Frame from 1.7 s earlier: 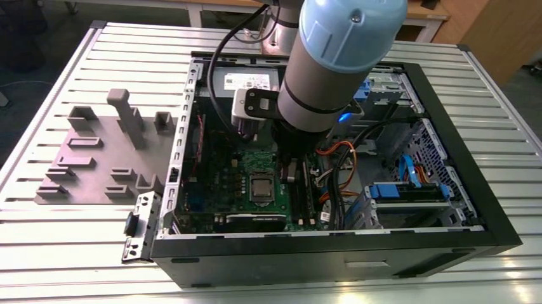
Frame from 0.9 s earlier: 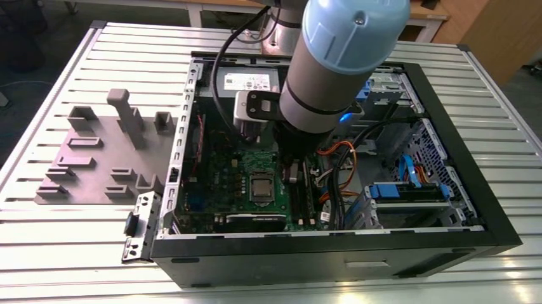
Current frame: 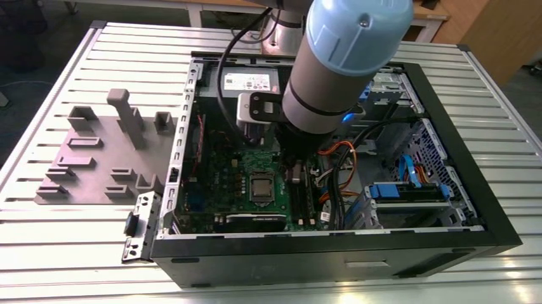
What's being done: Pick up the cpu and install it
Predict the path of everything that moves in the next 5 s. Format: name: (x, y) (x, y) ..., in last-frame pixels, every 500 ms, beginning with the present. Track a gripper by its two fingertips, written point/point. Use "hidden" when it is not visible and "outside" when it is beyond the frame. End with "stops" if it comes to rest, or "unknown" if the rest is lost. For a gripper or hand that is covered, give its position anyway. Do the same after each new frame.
gripper: (286, 171)/(286, 171) (286, 171)/(286, 171) (286, 172)/(286, 172) (286, 173)/(286, 173) (286, 175)/(286, 175) (286, 177)/(286, 178) (286, 179)/(286, 180) (286, 181)/(286, 182) (286, 183)/(286, 184) (286, 186)/(286, 186) (286, 189)/(286, 189)

